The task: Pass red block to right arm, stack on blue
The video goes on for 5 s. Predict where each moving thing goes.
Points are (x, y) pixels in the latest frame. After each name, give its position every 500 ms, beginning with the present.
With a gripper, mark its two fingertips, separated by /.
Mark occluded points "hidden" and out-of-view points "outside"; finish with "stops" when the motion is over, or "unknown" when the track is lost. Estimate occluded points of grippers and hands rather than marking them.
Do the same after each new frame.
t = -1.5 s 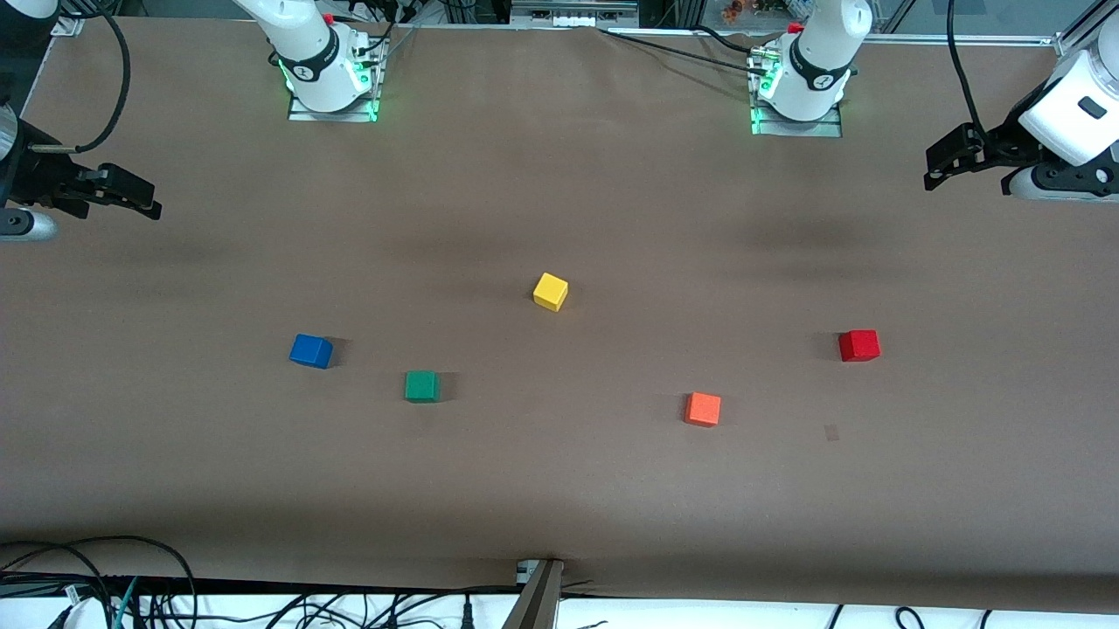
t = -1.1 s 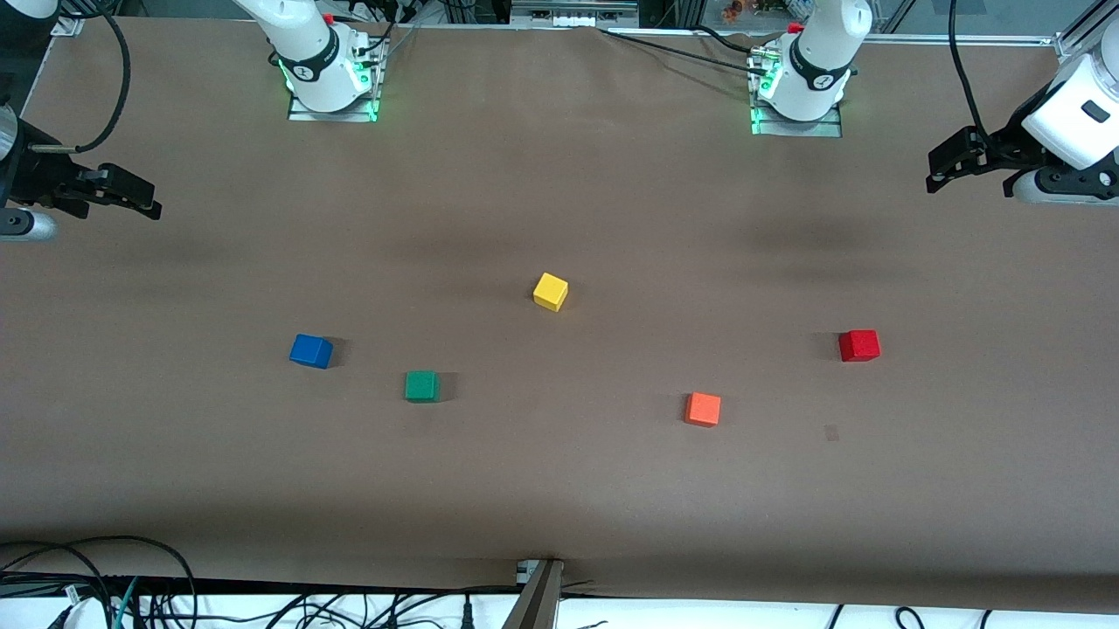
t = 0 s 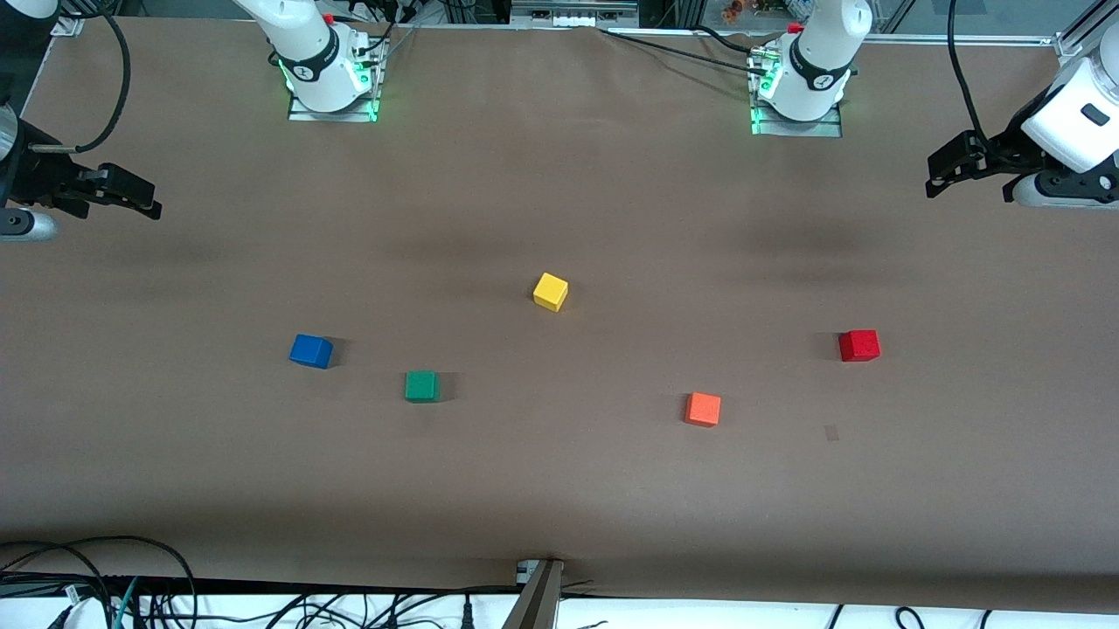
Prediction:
red block: (858, 346) (858, 346) (858, 346) (858, 346) (858, 346) (858, 346) (858, 346) (858, 346) (854, 346) (822, 343) (791, 340)
robot's left gripper: (930, 190)/(1000, 194) (927, 200)/(996, 204) (927, 206)/(996, 210) (925, 238)/(986, 236) (877, 310)/(927, 305) (842, 333)/(888, 329) (840, 340)/(885, 339) (839, 342)/(882, 343) (853, 341)/(879, 348) (884, 335)/(909, 353) (849, 332)/(863, 360)

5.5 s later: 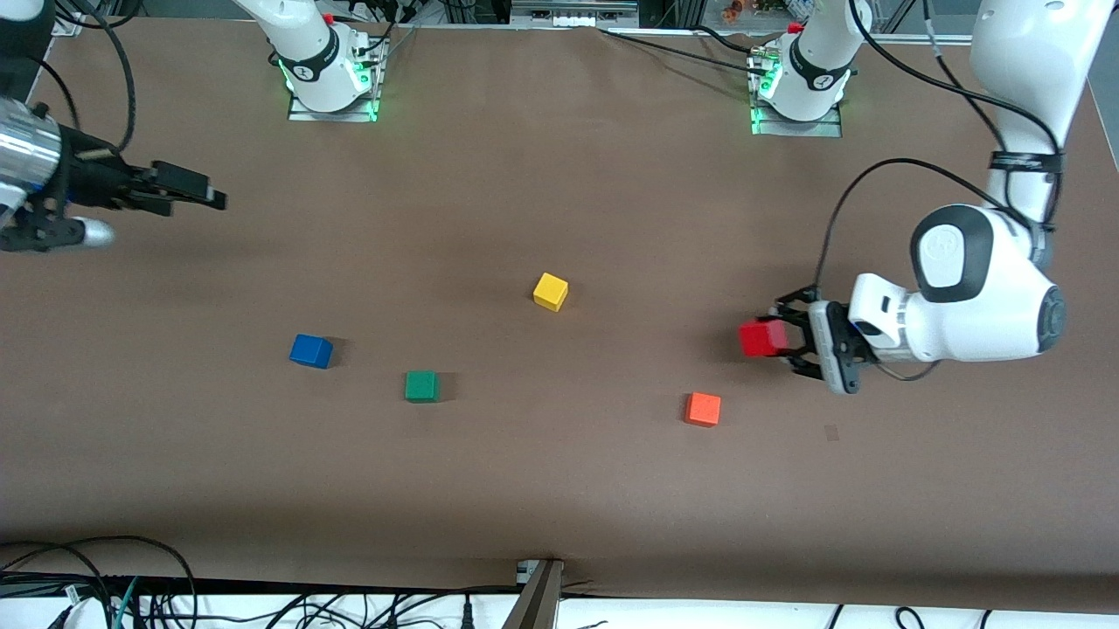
red block: (762, 337) (639, 302) (555, 281) (504, 267) (493, 265) (491, 266) (491, 266) (489, 267) (470, 272) (421, 290) (352, 319)
robot's left gripper: (758, 320)/(766, 351) (633, 282)/(634, 317) (552, 260)/(550, 296) (501, 245)/(500, 283) (490, 244)/(489, 281) (491, 244)/(490, 282) (491, 245)/(490, 282) (490, 245)/(489, 284) (522, 250)/(522, 314) (669, 313)/(677, 375) (828, 341)/(858, 403)
robot's right gripper: (173, 209)/(223, 204) (321, 241)/(343, 237) (405, 271)/(407, 279) (461, 277)/(456, 293) (471, 266)/(467, 289) (485, 253)/(489, 273) (491, 252)/(499, 266) (494, 256)/(501, 265) (474, 264)/(487, 268) (416, 285)/(442, 283) (336, 316)/(368, 313)

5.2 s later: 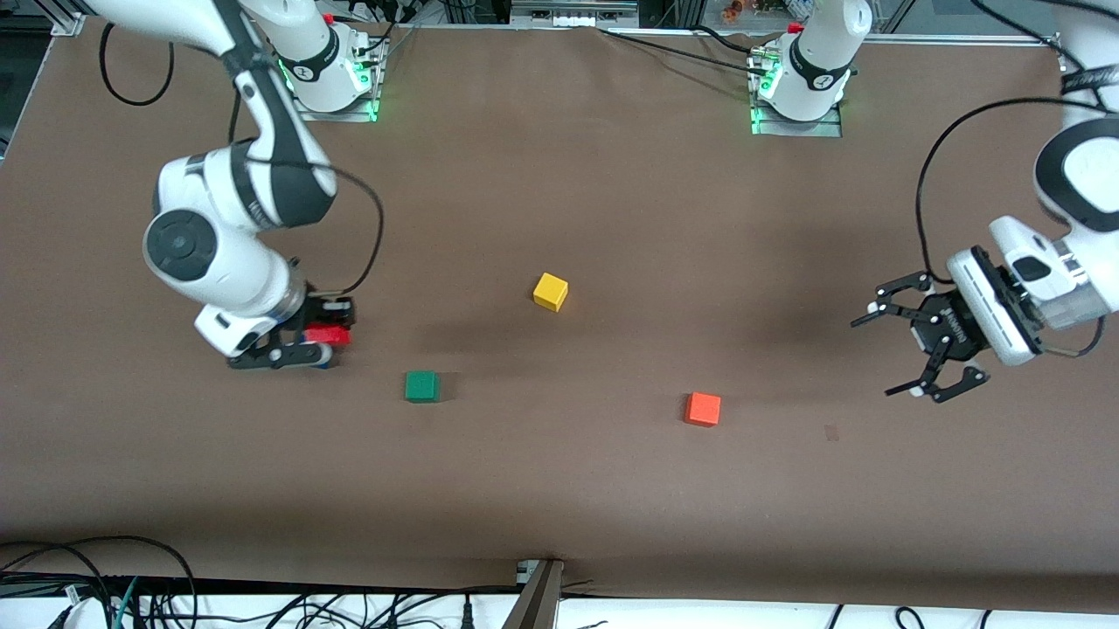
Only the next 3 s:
red block: (327, 330) (290, 347) (297, 344) stops
robot's left gripper: (854, 329)/(886, 391) (940, 293)/(986, 351) (1004, 231)/(1068, 273) (990, 186)/(1061, 205) (928, 185)/(998, 188) stops
robot's right gripper: (311, 327)/(342, 325) (271, 353)/(301, 349) (285, 345)/(313, 342) (275, 343)/(316, 338) (224, 312)/(279, 307) (116, 259)/(185, 259) (91, 225)/(156, 236)

